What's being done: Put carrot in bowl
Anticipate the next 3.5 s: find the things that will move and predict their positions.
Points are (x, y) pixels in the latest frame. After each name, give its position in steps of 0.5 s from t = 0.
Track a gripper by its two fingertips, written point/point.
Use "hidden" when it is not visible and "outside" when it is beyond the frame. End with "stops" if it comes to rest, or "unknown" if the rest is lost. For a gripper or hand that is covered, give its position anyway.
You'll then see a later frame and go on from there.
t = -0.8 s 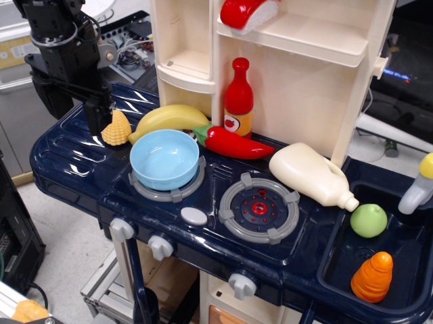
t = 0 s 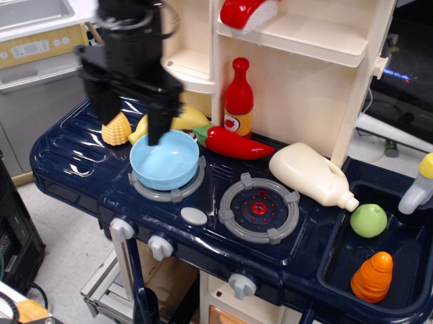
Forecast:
orange toy carrot: (373, 278) (373, 278) (373, 278) (373, 278) (373, 278) (372, 269) (328, 231) (293, 201)
black robot gripper: (107, 124)/(154, 144) (208, 158)/(275, 170) (301, 228)/(362, 223) (344, 244)/(402, 229) (374, 271)/(424, 248) (367, 274)/(395, 255) (322, 232)/(352, 219) (286, 198)/(318, 191)

